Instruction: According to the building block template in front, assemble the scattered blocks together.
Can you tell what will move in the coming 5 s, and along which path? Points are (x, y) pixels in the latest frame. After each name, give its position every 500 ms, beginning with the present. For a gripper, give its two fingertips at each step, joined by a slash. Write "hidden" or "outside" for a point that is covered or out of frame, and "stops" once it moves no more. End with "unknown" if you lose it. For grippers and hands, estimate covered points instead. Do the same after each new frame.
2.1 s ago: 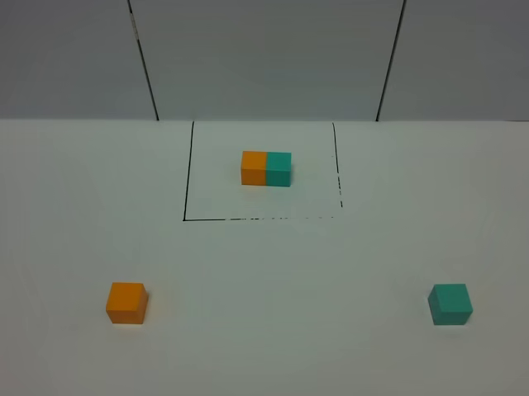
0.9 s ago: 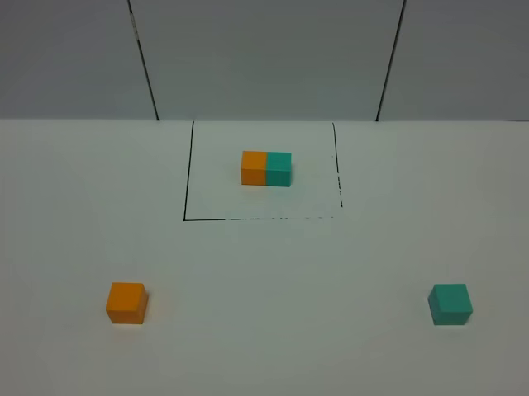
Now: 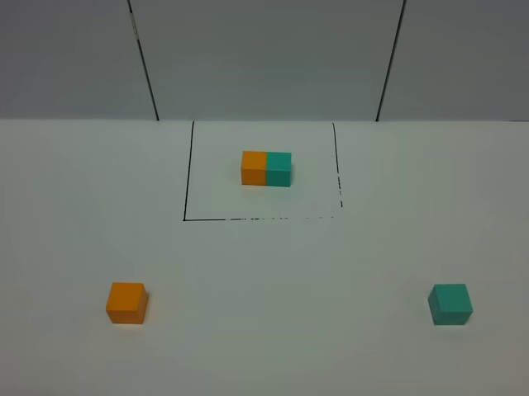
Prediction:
orange cube: (127, 303) (127, 303) (127, 303) (127, 303) (127, 303) (127, 303) (127, 303) (127, 303) (127, 303) (133, 274) (175, 269)
left gripper: outside (8, 287)/(0, 289) (55, 271)/(0, 272) (124, 288)/(54, 292) (148, 310)/(75, 311) (156, 320)/(89, 317) (162, 320)/(98, 317) (159, 320)/(102, 318) (150, 319)/(107, 316) (145, 267)/(123, 286) (179, 262)/(170, 290)

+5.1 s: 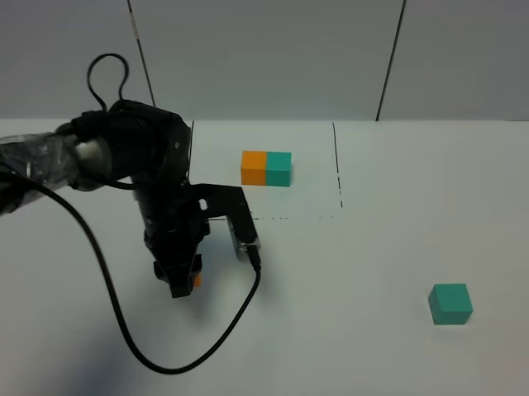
orange cube: (185, 267) (236, 266) (275, 266) (278, 270) (282, 274) stops
left gripper: (188, 261)/(181, 291) (236, 259)/(229, 291) (274, 259)/(266, 292) (278, 263)/(270, 296) (282, 266)/(274, 300) (285, 267)/(278, 304) (287, 259)/(282, 311) (289, 242)/(279, 293) outside outside outside

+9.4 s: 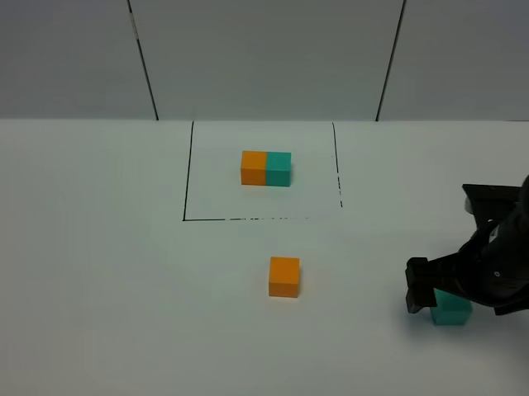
teal cube: (450, 304) (450, 304) (450, 304) (450, 304) (418, 288) (383, 272) (352, 266) (323, 278) (317, 279) (312, 278) (311, 278)
right gripper: (412, 312)/(498, 314) (417, 314)/(489, 314) (422, 316)/(481, 315) (427, 318)/(473, 315) (403, 297)/(430, 308) (379, 275)/(385, 301) (352, 266)/(349, 301) (324, 276)/(323, 311) (320, 276)/(321, 312) (316, 276)/(319, 313) (313, 269)/(315, 313)

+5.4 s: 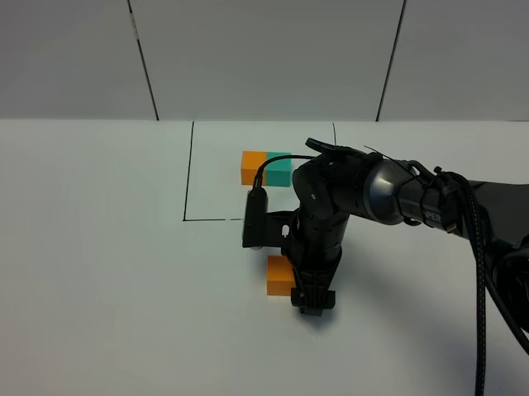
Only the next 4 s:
right gripper: (312, 261)/(311, 313) (323, 253)/(333, 294) (370, 239)/(449, 229) outside outside outside outside outside outside

